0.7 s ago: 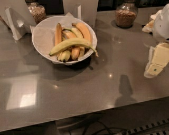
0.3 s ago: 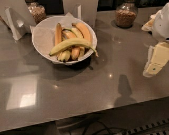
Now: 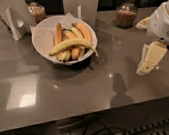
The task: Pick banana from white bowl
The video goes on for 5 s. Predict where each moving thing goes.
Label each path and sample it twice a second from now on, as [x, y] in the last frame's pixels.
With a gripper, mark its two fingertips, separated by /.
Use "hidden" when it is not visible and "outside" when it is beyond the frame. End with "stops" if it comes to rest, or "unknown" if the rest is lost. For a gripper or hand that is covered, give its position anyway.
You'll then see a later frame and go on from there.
robot gripper with cream fingers: [139, 73]/[136, 27] [124, 65]/[122, 19] [108, 60]/[105, 14] [91, 57]/[85, 12] [82, 55]/[76, 15] [77, 54]/[73, 20] [74, 51]/[71, 27] [73, 51]/[70, 30] [72, 50]/[70, 32] [71, 50]/[70, 34] [71, 49]/[70, 36]

